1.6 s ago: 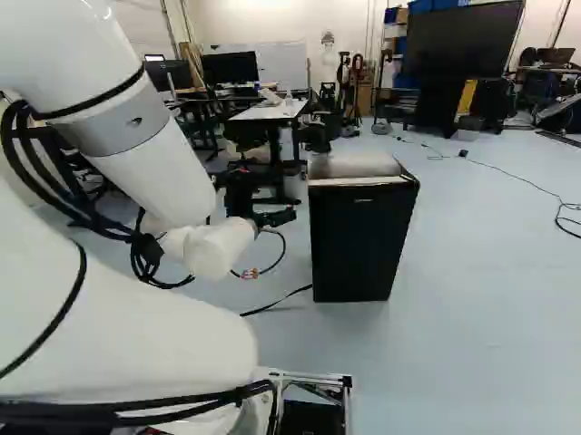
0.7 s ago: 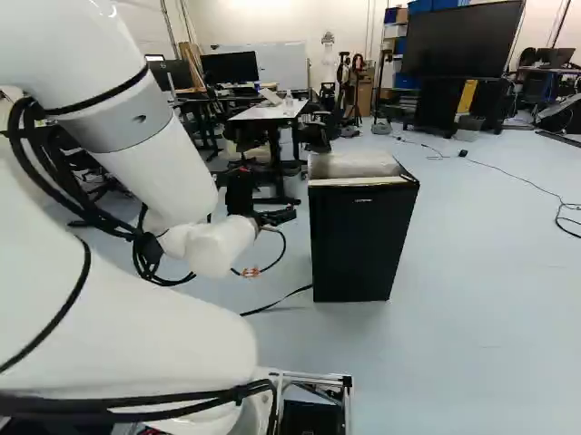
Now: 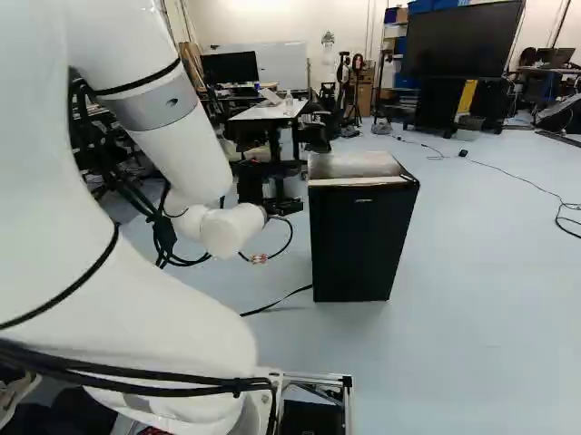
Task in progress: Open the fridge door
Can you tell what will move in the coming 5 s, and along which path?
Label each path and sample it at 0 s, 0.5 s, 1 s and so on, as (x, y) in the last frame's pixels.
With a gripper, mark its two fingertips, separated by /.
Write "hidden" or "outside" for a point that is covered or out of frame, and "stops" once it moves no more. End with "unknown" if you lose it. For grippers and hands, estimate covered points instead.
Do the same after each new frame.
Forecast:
robot's right gripper: (259, 199)/(297, 201) (270, 193)/(306, 195) (275, 187)/(310, 190) (276, 184)/(310, 188) (279, 181)/(311, 189) (283, 180)/(312, 193) (289, 180)/(314, 198) (301, 181)/(320, 204) (309, 186)/(323, 212) stops

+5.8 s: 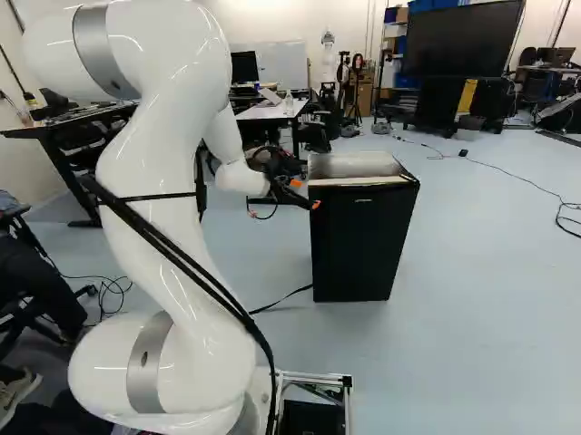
black mini fridge door: (360, 241) (360, 241) (361, 242) (364, 249) (367, 257) (371, 262) (374, 266) (374, 266) (375, 266) (384, 271) (395, 277)
robot's right gripper: (302, 186)/(320, 205) (308, 187)/(325, 207) (314, 191)/(330, 212) (323, 207)/(333, 234) (329, 230)/(330, 264) (335, 237)/(333, 272) (343, 234)/(341, 270) (350, 229)/(350, 264) (367, 227)/(366, 263) (388, 230)/(385, 267) (410, 234)/(405, 272)

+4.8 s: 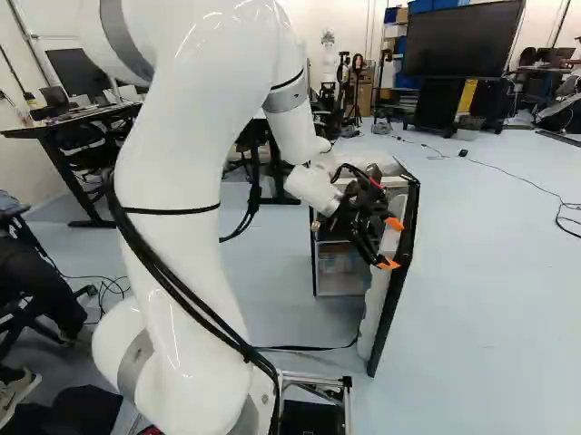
black mini fridge door: (389, 275) (404, 279) (418, 283) (417, 282) stops
robot's right gripper: (402, 232)/(398, 270) (425, 237)/(418, 276) (441, 240)/(432, 281) (431, 236)/(427, 276) (412, 231)/(416, 270) (397, 228)/(407, 266) (396, 227)/(406, 265) (392, 223)/(405, 260) (381, 214)/(399, 249) (363, 204)/(387, 234) (335, 196)/(366, 218)

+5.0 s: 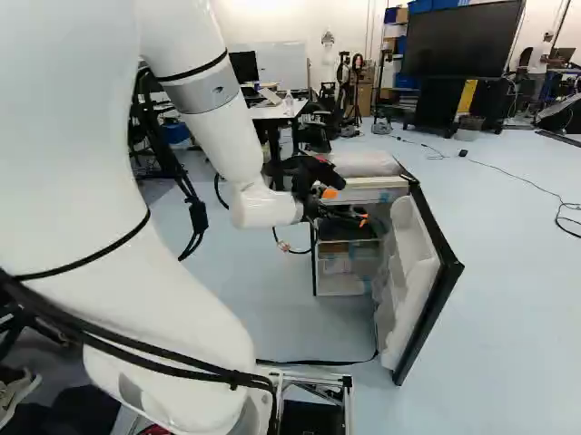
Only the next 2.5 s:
robot's right gripper: (335, 196)/(366, 218) (303, 194)/(338, 208) (277, 197)/(315, 205) (260, 202)/(299, 206) (251, 206)/(291, 207) (249, 207)/(289, 208)

